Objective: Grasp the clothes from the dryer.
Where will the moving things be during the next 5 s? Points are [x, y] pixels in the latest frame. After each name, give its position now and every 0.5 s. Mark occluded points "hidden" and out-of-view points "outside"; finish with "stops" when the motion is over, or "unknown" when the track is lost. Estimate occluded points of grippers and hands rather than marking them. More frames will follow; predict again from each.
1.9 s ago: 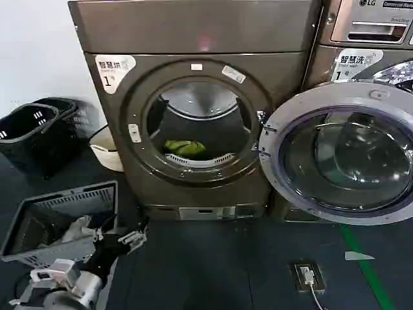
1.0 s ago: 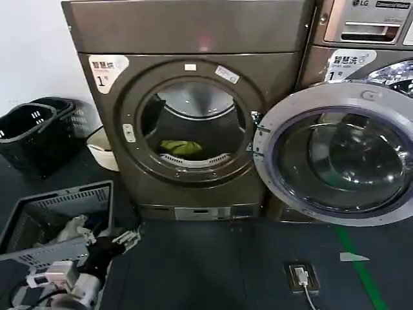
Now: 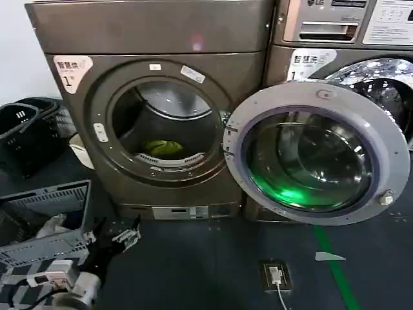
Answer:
green cloth: [163, 149] [157, 149] [153, 149] [152, 150] [153, 154] [151, 159] [147, 166] [145, 172] [143, 178] stops
robot's left gripper: [120, 222] [121, 219] [120, 218] [121, 217] [122, 215] [122, 215] [123, 215] [124, 215] [126, 213] [130, 206] [140, 185]

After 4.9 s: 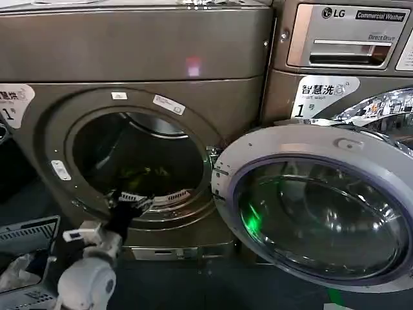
robot's left gripper: [137, 190] [149, 168] [161, 148] [170, 136] [179, 142] [183, 152] [175, 162] [160, 167] [147, 171] [147, 178] [150, 185]

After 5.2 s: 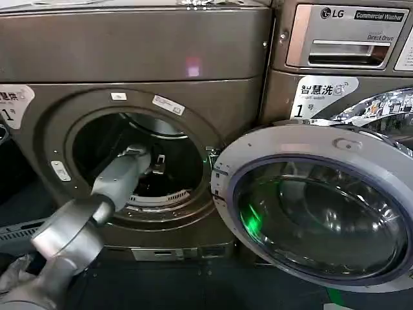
green cloth: [143, 178] [143, 178] [143, 178] [154, 181] [170, 179] [178, 168] [177, 155] [169, 140] [164, 139] stops
robot's left gripper: [149, 188] [150, 191] [151, 191] [157, 186] [169, 175] [174, 162] [175, 148] [165, 131] [157, 134] [158, 136] [157, 138]

